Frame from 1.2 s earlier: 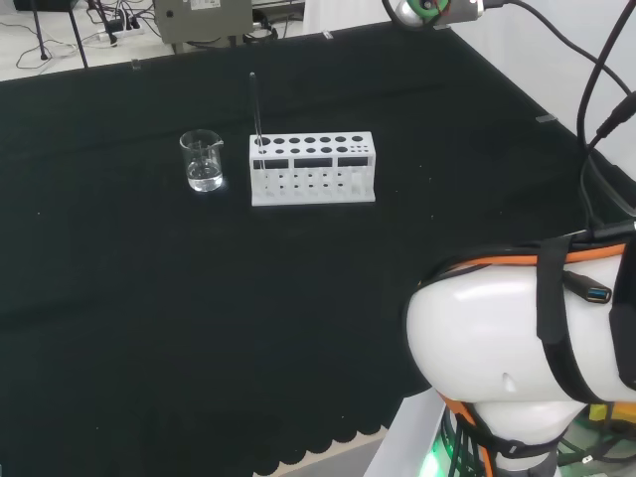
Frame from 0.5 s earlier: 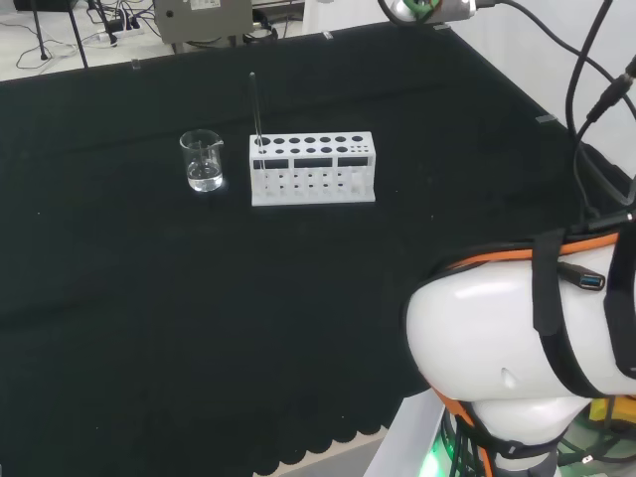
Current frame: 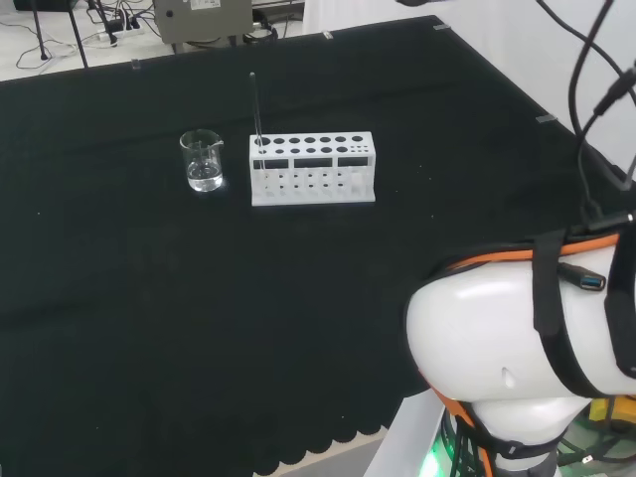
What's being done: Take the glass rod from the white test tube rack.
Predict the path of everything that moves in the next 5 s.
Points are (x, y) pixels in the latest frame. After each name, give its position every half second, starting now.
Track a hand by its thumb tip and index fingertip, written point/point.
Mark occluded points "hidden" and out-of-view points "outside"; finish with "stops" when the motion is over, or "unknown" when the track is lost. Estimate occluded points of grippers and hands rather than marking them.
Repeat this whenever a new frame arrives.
white robot hand: outside outside outside outside outside (232, 14)/(241, 0) (235, 18)/(244, 0) (234, 41)/(241, 9) (235, 59)/(241, 29) (236, 75)/(243, 48) (237, 89)/(244, 65)

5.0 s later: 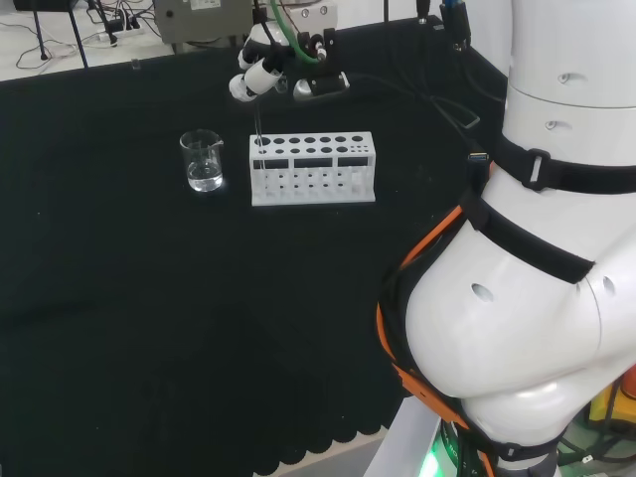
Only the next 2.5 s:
clear glass rod: (259, 132) (259, 132) (259, 132) (259, 118) (255, 89) (252, 75)
white robot hand: (237, 89)/(244, 65) (243, 89)/(246, 70) (248, 89)/(247, 75) (250, 75)/(246, 63) (248, 44)/(244, 29) (248, 25)/(244, 10)

